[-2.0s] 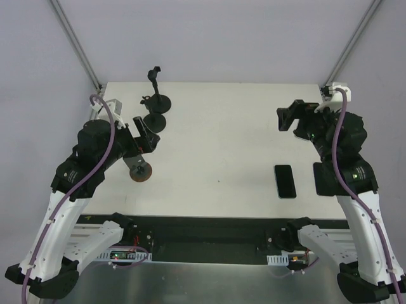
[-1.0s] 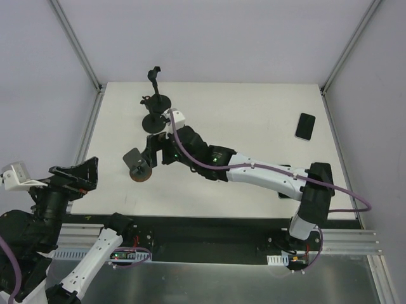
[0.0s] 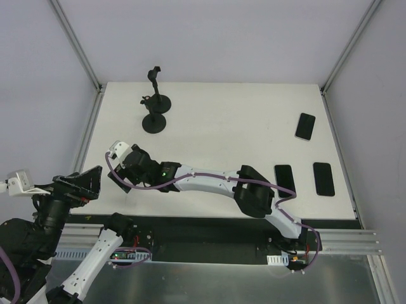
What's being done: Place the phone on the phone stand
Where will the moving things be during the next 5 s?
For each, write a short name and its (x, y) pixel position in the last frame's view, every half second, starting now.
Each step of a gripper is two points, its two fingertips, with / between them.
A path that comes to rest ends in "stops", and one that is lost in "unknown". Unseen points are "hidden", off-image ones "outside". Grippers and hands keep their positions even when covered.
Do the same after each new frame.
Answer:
phone stand with round wooden base: hidden hidden (138, 165) (138, 165) (138, 165) (138, 164) (143, 163) (216, 121) (270, 88) (279, 89) (281, 89)
robot's left gripper: (77, 170)/(98, 164) (81, 170)/(102, 164) (84, 169)/(105, 163) (89, 166)/(110, 159) (90, 165)/(112, 158) (92, 165)/(113, 158) (96, 160)/(117, 153) (137, 125)/(156, 118) (184, 95)/(202, 97) (192, 101)/(209, 106) (198, 104)/(214, 110)
robot's right gripper: (119, 180)/(134, 163) (121, 169)/(137, 153) (126, 162)/(142, 147) (126, 161)/(142, 147) (122, 160)/(139, 146) (126, 160)/(141, 148) (132, 158)/(145, 149) (210, 112)/(225, 109) (269, 75)/(283, 76) (280, 79)/(293, 81) (280, 77)/(293, 78)

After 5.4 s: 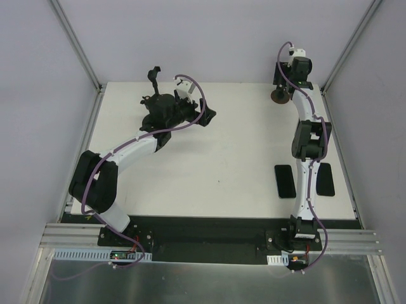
black smartphone: hidden (305, 126) (305, 126) (305, 126) (305, 126) (305, 126) (303, 126) (299, 119) (294, 102) (285, 70) (282, 75)
robot's left gripper: (198, 104)/(215, 111) (203, 106)/(218, 117) (208, 112)/(220, 125) (211, 116)/(222, 128) (212, 118)/(222, 130) (212, 118)/(222, 131) (213, 118)/(222, 131) (214, 118)/(223, 130) (214, 117)/(224, 129) (214, 113)/(224, 126) (214, 112)/(225, 124)
robot's right gripper: (278, 77)/(296, 78) (294, 80)/(315, 85) (302, 107)/(321, 115) (296, 123)/(314, 129) (296, 128)/(315, 134) (297, 125)/(313, 131) (299, 125)/(311, 129) (293, 117)/(304, 122) (289, 101)/(301, 104) (281, 69)/(294, 71) (279, 77)/(292, 78)

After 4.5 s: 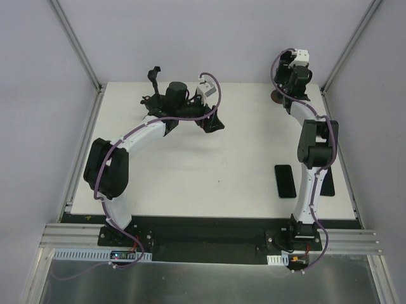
black smartphone: (284, 68) (282, 76) (284, 74) (285, 73) stops
black clamp phone stand: (153, 117) (153, 117) (153, 117) (153, 117) (153, 117) (153, 117) hidden (153, 117) (153, 117) (153, 117) (178, 122)
robot's left gripper: (214, 113)/(225, 125) (214, 112)/(225, 124) (214, 112)/(225, 124) (214, 112)/(225, 124) (215, 112)/(225, 124) (213, 114)/(224, 126) (178, 100)/(198, 105) (138, 110)/(154, 107) (142, 104)/(152, 103) (147, 103)/(150, 103) (171, 108)/(173, 109)
robot's right gripper: (280, 68)/(294, 70) (280, 77)/(292, 78) (282, 74)/(295, 75) (283, 74)/(296, 75) (282, 76)/(295, 78) (282, 78)/(301, 81) (260, 95)/(280, 101) (217, 111)/(236, 111) (215, 116)/(234, 113) (216, 117)/(235, 114) (220, 115)/(239, 112)

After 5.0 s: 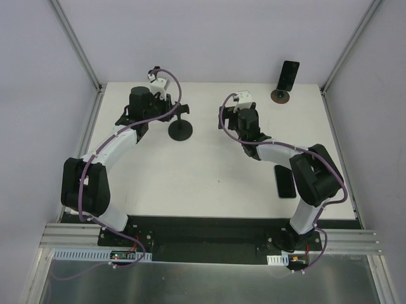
black clamp phone stand: (180, 123) (205, 136) stops
black smartphone with blue edge: (285, 181) (285, 181) (285, 181) (285, 181) (285, 181) (285, 181) (285, 181) (283, 181) (272, 171) (263, 162) (259, 150)
robot's left gripper: (173, 109)/(175, 110) (199, 120)/(201, 121) (196, 117)/(207, 124) (169, 105)/(188, 114) (152, 112)/(169, 116) (153, 113)/(169, 117) (153, 113)/(169, 117) (155, 114)/(170, 118) (179, 112)/(189, 117) (228, 123)/(234, 130) (253, 133)/(257, 140)
robot's right gripper: (220, 114)/(240, 112) (228, 115)/(247, 114) (237, 115)/(257, 115) (260, 132)/(281, 134) (276, 160)/(297, 164) (277, 173)/(297, 175) (275, 180)/(295, 180) (276, 180)/(291, 180) (264, 169)/(279, 168) (256, 158)/(271, 155) (252, 150)/(267, 145)

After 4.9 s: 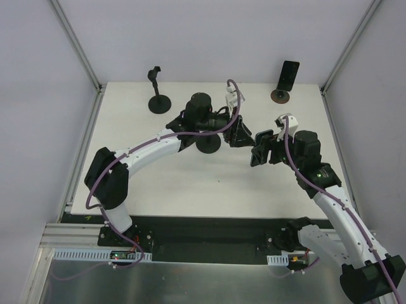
black smartphone with blue edge: (259, 149) (259, 152) (258, 152) (250, 161) (246, 164) (247, 157) (242, 156) (212, 137) (184, 130) (184, 133) (187, 135)
robot's left gripper: (252, 133)/(256, 141) (259, 133)/(262, 137) (265, 138)/(266, 138) (256, 150)/(256, 151) (250, 154)/(250, 154) (251, 145)/(250, 150) (250, 144)/(250, 144) (210, 116)/(210, 116) (184, 114)/(184, 114) (187, 118)/(187, 118) (191, 121)/(191, 121)
robot's right gripper: (253, 149)/(268, 144) (252, 151)/(268, 147) (253, 150)/(269, 146) (248, 164)/(267, 154) (240, 177)/(242, 174) (239, 170)/(239, 169) (234, 168)/(234, 167) (238, 156)/(258, 152) (219, 133)/(236, 132) (215, 128)/(223, 127) (217, 128)/(220, 127)

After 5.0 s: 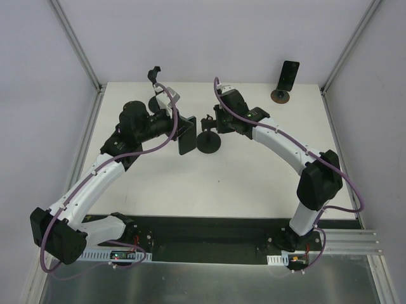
black clamp phone stand: (208, 135) (208, 135) (208, 135) (203, 140) (201, 143) (201, 144) (201, 144) (201, 143) (201, 145) (206, 140) (206, 130)
black smartphone with blue edge: (187, 136) (194, 136) (205, 134) (216, 132) (219, 133) (219, 133) (219, 134) (216, 135) (216, 135) (211, 133) (208, 123)
robot's left gripper: (192, 121)/(192, 121) (195, 123)/(195, 123) (210, 121)/(210, 121) (224, 122)/(224, 122) (225, 122)/(225, 123) (226, 122)/(226, 122) (225, 123)/(225, 123) (221, 123)/(221, 123) (220, 124)/(220, 124) (211, 119)/(212, 119) (210, 113)/(210, 114)
robot's right gripper: (217, 128)/(220, 127) (218, 123)/(219, 123) (219, 123)/(219, 123) (218, 125)/(218, 125) (217, 127)/(217, 127) (217, 128)/(217, 127) (217, 128)/(217, 128) (215, 127)/(216, 127) (216, 130)/(217, 129) (219, 128)/(219, 128) (209, 139)/(213, 139)

